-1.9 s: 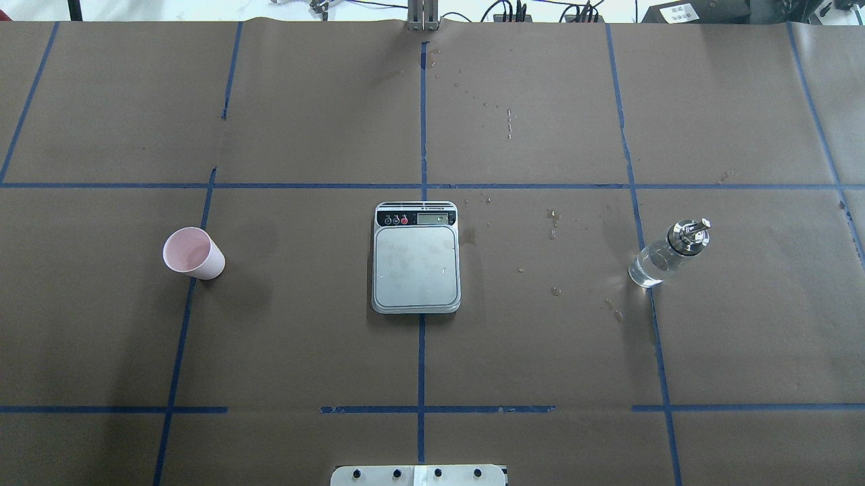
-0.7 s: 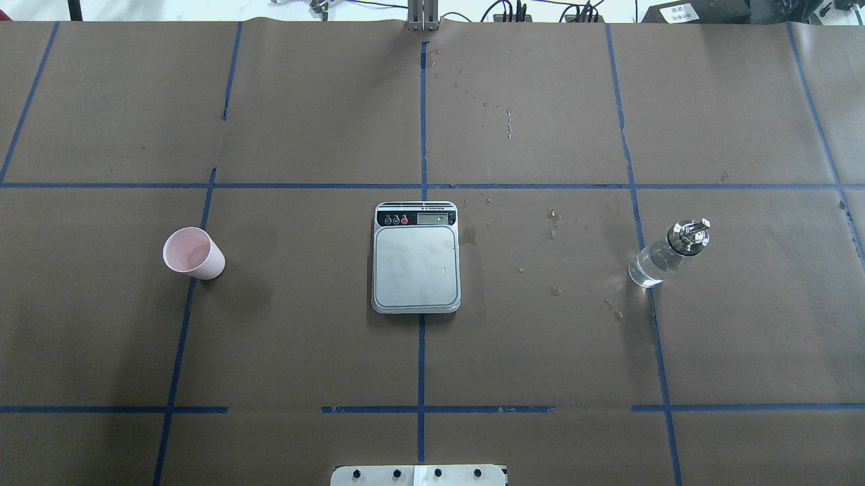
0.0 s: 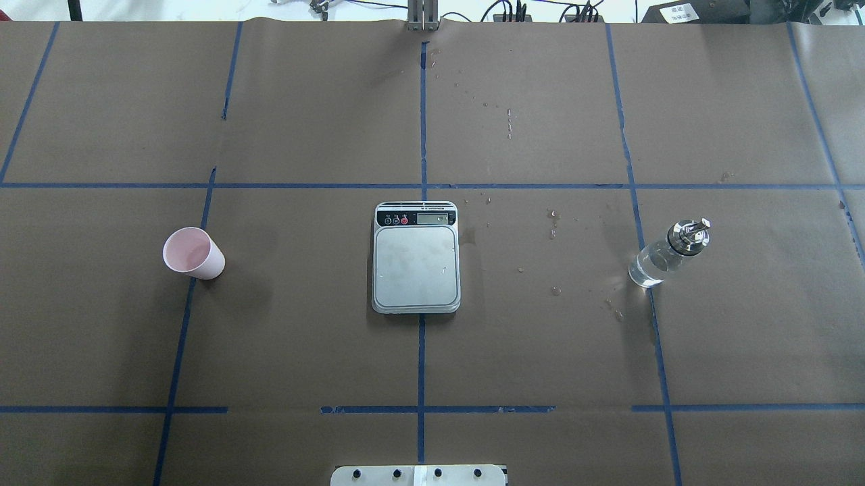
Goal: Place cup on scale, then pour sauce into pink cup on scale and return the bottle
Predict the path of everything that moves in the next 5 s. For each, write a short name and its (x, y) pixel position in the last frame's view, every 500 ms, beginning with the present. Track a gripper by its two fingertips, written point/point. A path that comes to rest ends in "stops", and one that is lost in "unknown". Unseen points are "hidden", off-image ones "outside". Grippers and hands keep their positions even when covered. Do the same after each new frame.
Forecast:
pink cup: (193, 254) (193, 254) (193, 254) (193, 254) (193, 254) (193, 254) (193, 254) (209, 252) (291, 219) (371, 221) (416, 236)
robot's left gripper: outside outside (1, 112)/(29, 137) (72, 154)/(114, 167) (131, 208)/(165, 214) (147, 228)/(175, 233) (159, 245)/(183, 250) (179, 253)/(180, 254) (256, 220)/(257, 221) (346, 216)/(347, 216) (395, 230)/(396, 231)

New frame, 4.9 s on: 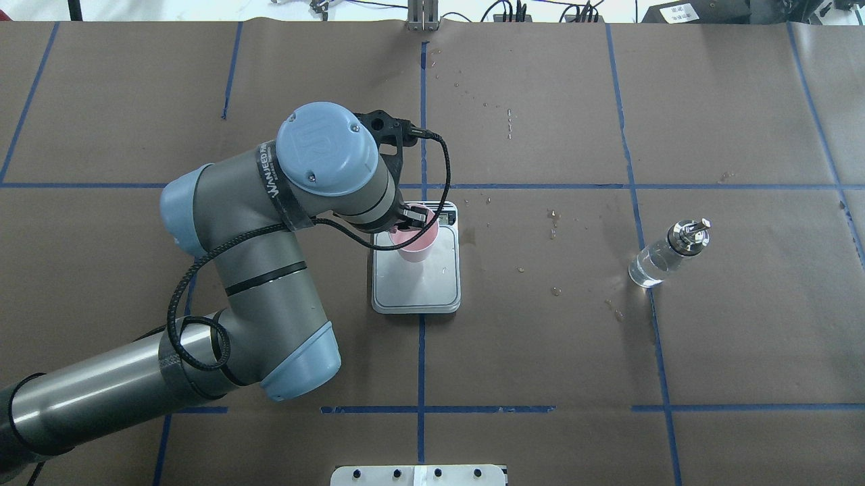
robot's left gripper: (390, 226)/(391, 227) (399, 237)/(401, 237) (396, 237)/(408, 239) (357, 207)/(395, 218) (233, 166)/(284, 196) outside/(43, 124) outside outside outside stops
robot's right gripper: outside outside outside outside outside (841, 215)/outside (731, 259)/(789, 259) (650, 308)/(709, 309) (632, 312)/(686, 312) (639, 304)/(689, 301) (648, 285)/(700, 281)

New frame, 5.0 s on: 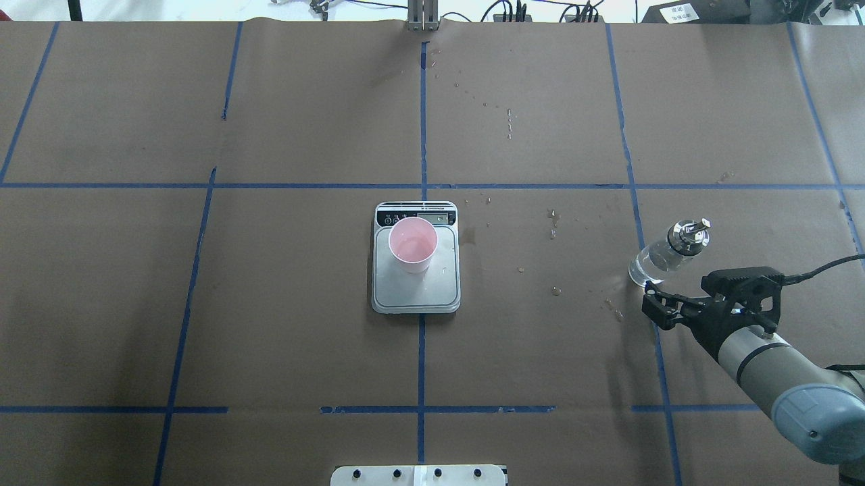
clear glass bottle with metal spout: (668, 255) (668, 255) (668, 255) (668, 255) (668, 255) (667, 254) (666, 251) (667, 246) (670, 240) (667, 229) (656, 208)
robot's right gripper: (648, 285)/(700, 281) (648, 267)/(701, 263) (650, 257)/(703, 253) (647, 248)/(700, 245) (649, 245)/(702, 241) (648, 242)/(701, 238) (632, 235)/(684, 231) (648, 226)/(688, 223) (649, 218)/(688, 215) (646, 209)/(686, 203) (636, 183)/(677, 171)

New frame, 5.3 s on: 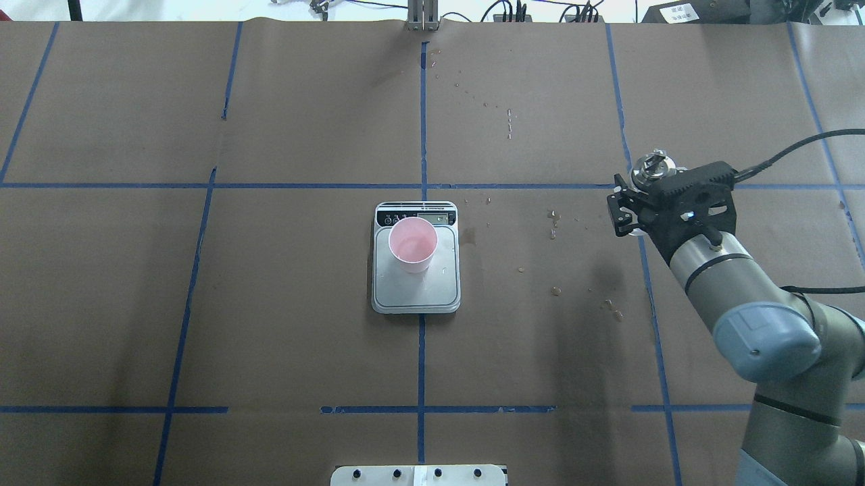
clear glass bottle with metal spout: (643, 196) (593, 173) (566, 168) (552, 173) (538, 179) (529, 179) (527, 173) stops
robot's right gripper: (618, 177)/(659, 164) (568, 158)/(609, 135) (539, 163)/(575, 135) (514, 180)/(540, 151) (503, 183)/(519, 154) (502, 179)/(507, 152) (499, 177)/(495, 151) stops

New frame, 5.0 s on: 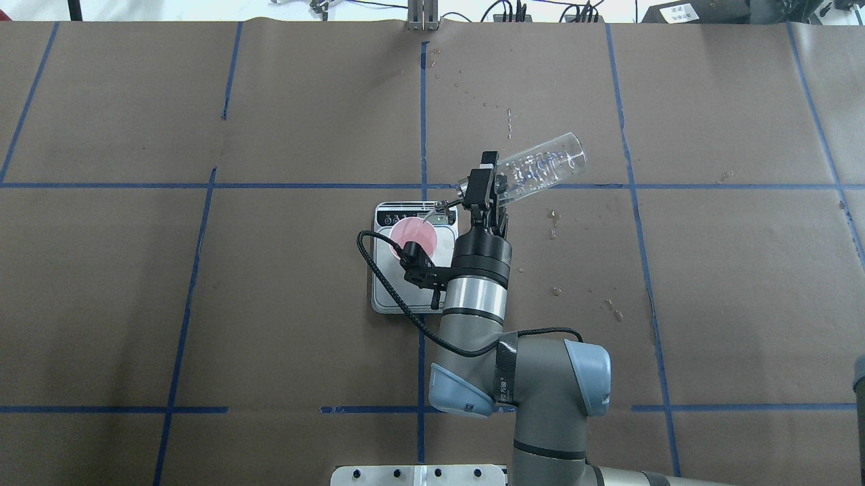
clear glass bottle with metal spout: (524, 173) (524, 173) (524, 173) (512, 179) (499, 193) (493, 191) (501, 196) (571, 233) (620, 246) (643, 250) (646, 249)
robot's right gripper: (500, 178)/(492, 153) (499, 178)/(492, 153) (498, 177)/(491, 152) (485, 180)/(491, 154) (468, 188)/(493, 163) (461, 183)/(503, 165) (472, 185)/(516, 176) (546, 210)/(588, 204) (599, 223)/(639, 221) (625, 228)/(663, 227) (628, 227)/(667, 226)

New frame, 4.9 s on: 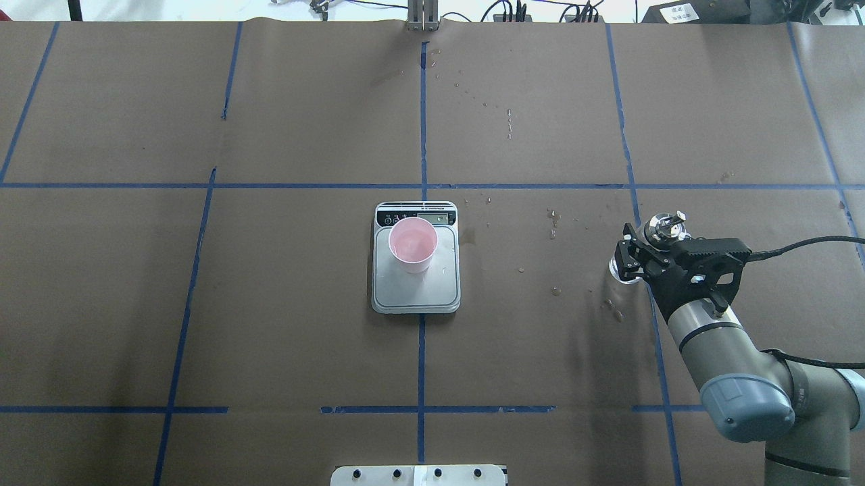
robot's right gripper: (628, 227)/(666, 226) (628, 228)/(666, 226) (624, 229)/(669, 227) (620, 232)/(675, 229) (619, 238)/(673, 234) (609, 272)/(663, 265) (624, 284)/(678, 276) (682, 291)/(737, 279) (715, 274)/(769, 258) (777, 250)/(829, 232) (841, 242)/outside

